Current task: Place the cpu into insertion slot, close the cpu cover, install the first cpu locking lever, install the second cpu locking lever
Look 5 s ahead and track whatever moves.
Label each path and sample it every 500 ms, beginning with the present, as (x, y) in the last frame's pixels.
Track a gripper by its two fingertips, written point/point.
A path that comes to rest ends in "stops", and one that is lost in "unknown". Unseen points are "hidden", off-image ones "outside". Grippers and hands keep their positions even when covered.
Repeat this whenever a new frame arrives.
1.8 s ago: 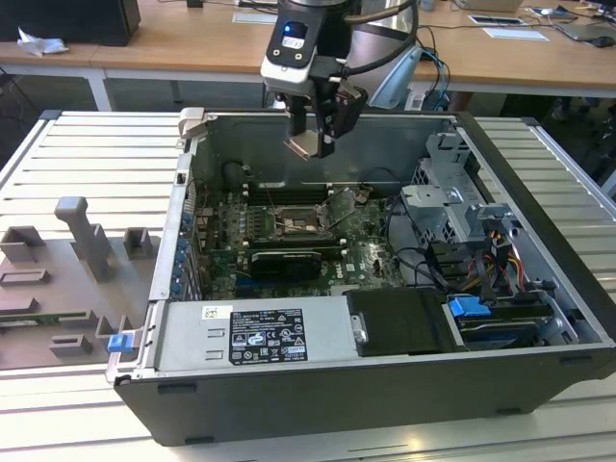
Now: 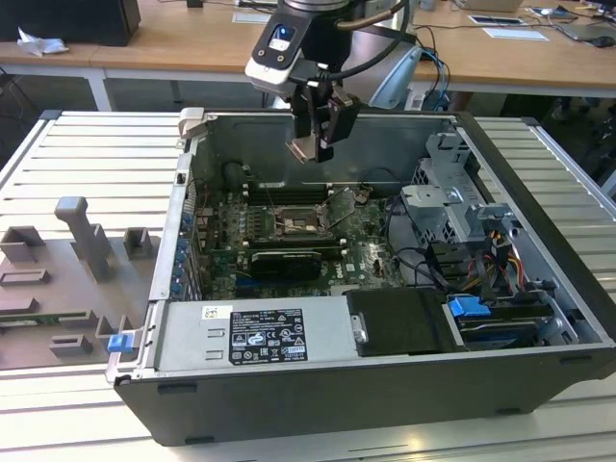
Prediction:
square silver cpu: (308, 147) (309, 149) (310, 150) (311, 151) (311, 153) (312, 154) (312, 156) (313, 158) stops
gripper: (322, 163)/(304, 144) (322, 164)/(305, 145) (321, 166)/(307, 146) (320, 167)/(308, 146) (320, 168)/(309, 148) (319, 170)/(311, 149) (318, 173)/(312, 152) (317, 175)/(312, 154) stops

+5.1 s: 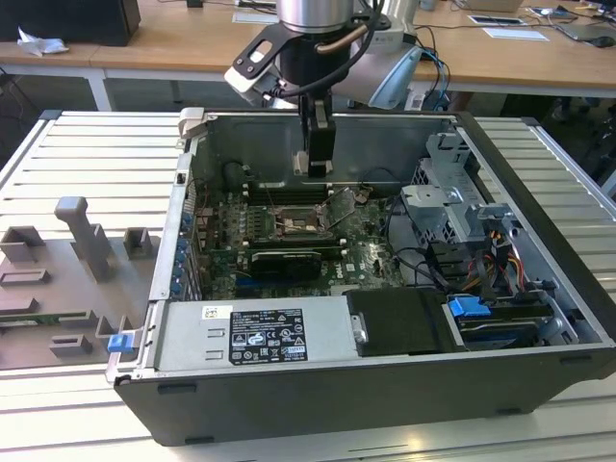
square silver cpu: (313, 163) (312, 165) (312, 166) (312, 167) (312, 169) (312, 171) (312, 172) (311, 174) (311, 175) (311, 177) (310, 180)
gripper: (317, 180)/(312, 158) (316, 181)/(312, 160) (316, 183)/(312, 162) (316, 184)/(312, 162) (316, 185)/(312, 164) (316, 187)/(312, 165) (316, 188)/(311, 167) (316, 190)/(311, 168) (315, 192)/(311, 170) (315, 194)/(311, 172) (315, 197)/(311, 176)

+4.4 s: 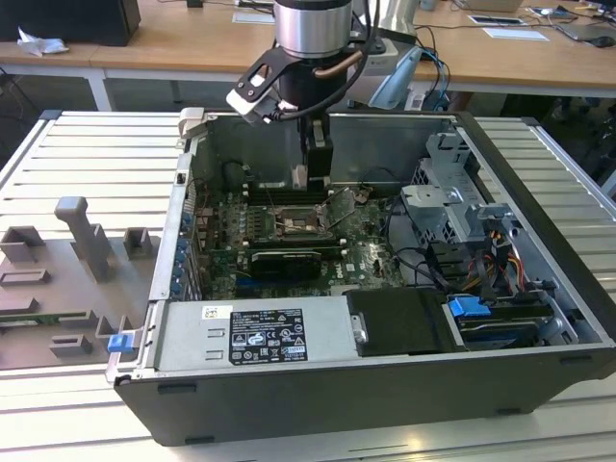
square silver cpu: (311, 176) (310, 180) (310, 183) (309, 187) (309, 190) (309, 194) (308, 198) (308, 202) (307, 204) stops
gripper: (315, 193)/(311, 172) (315, 197)/(311, 175) (314, 201)/(310, 180) (314, 204)/(310, 182) (314, 207)/(310, 185) (313, 209)/(310, 187) (313, 213)/(308, 191) (312, 219)/(307, 197) (309, 222)/(305, 200) stops

